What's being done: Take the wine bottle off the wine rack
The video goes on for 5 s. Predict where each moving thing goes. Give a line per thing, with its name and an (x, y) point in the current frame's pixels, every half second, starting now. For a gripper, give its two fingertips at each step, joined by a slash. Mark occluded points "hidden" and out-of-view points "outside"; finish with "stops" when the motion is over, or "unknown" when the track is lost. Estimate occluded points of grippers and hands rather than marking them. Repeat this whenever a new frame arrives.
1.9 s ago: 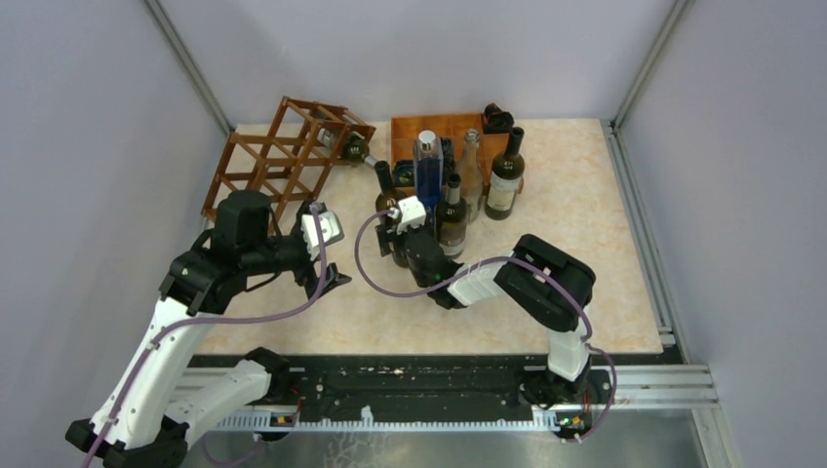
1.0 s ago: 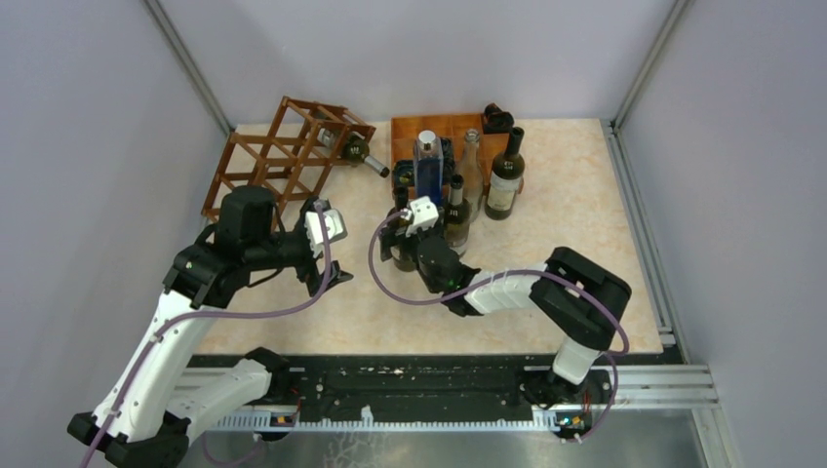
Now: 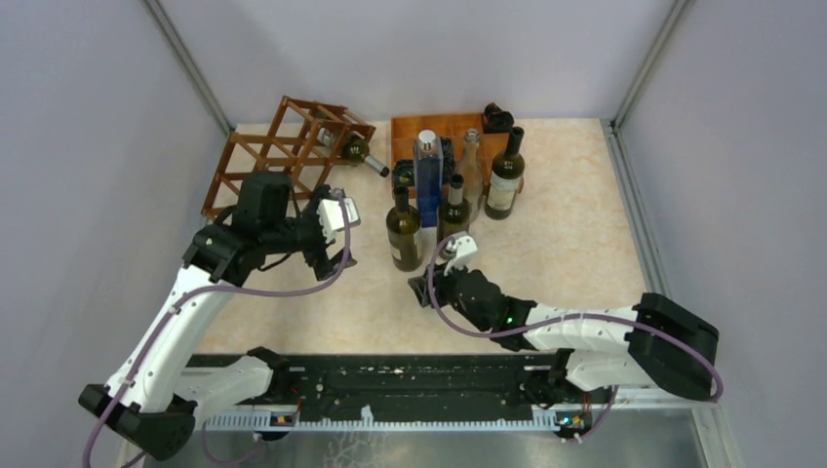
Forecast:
dark green wine bottle with brown label: (346, 146) (346, 146) (346, 146) (346, 146) (346, 146) (346, 146) (344, 149) (333, 169) (335, 188) (339, 202) (341, 207)
wooden lattice wine rack: (286, 162) (286, 162) (286, 162) (286, 162) (286, 162) (286, 162) (282, 163) (261, 174) (252, 187) (255, 192) (256, 193)
robot's left gripper: (343, 221)/(356, 261) (322, 193)/(331, 230) (345, 179)/(346, 214) (365, 157)/(360, 183) (379, 152)/(371, 174) (376, 158)/(371, 171) (373, 157)/(370, 166) (352, 170)/(348, 179) (358, 195)/(354, 204) (355, 216)/(350, 225) (359, 223)/(351, 235)
robot's right gripper: (409, 279)/(424, 273) (391, 282)/(403, 278) (391, 270)/(403, 267) (401, 309)/(413, 303) (406, 306)/(420, 298) stops

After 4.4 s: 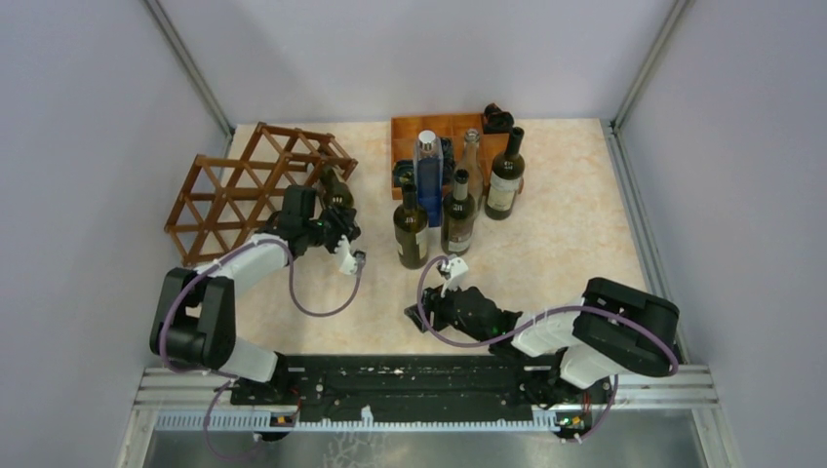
dark green wine bottle with brown label: (339, 202) (340, 206) (342, 207) (343, 206) (344, 207) (343, 209) (341, 209) (334, 230) (344, 224) (356, 220) (359, 242)
robot's left gripper: (355, 213)/(350, 221) (358, 222)/(351, 234) (359, 213)/(347, 233) (360, 209)/(348, 228) (364, 218)/(349, 236) (365, 220)/(357, 227) (363, 227)/(355, 235) (351, 259)/(344, 266) (355, 268)/(349, 275) (365, 239)/(362, 250) (368, 240)/(367, 254)

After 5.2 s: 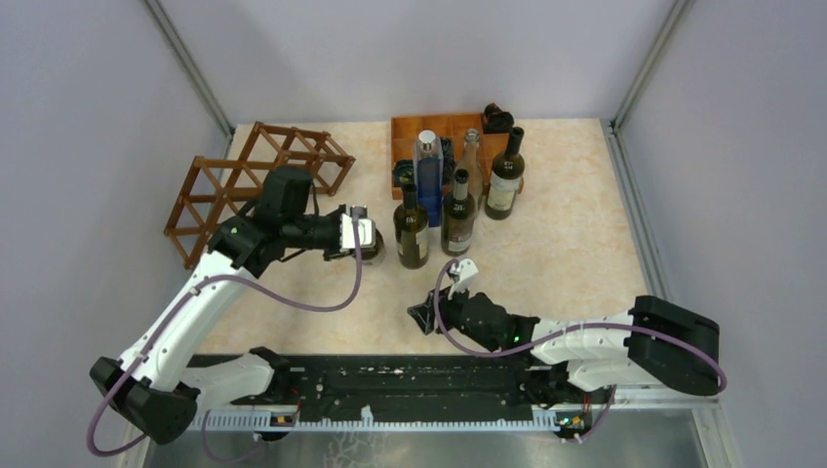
robot's left gripper: (375, 233)/(375, 247) (378, 218)/(381, 231) (380, 206)/(384, 218) (371, 195)/(379, 213) (360, 178)/(377, 210) (307, 207)/(334, 224) (298, 233)/(326, 247) (300, 230)/(327, 241) (301, 229)/(329, 243) (301, 223)/(329, 236) (298, 221)/(327, 232)
robot's right gripper: (409, 308)/(425, 300) (412, 305)/(429, 296) (413, 304)/(430, 296) (413, 303)/(436, 293) (417, 297)/(450, 285) (505, 261)/(540, 271) (530, 243)/(569, 260) (553, 232)/(589, 250) (563, 229)/(598, 248) (554, 224)/(590, 238) (544, 224)/(581, 232)

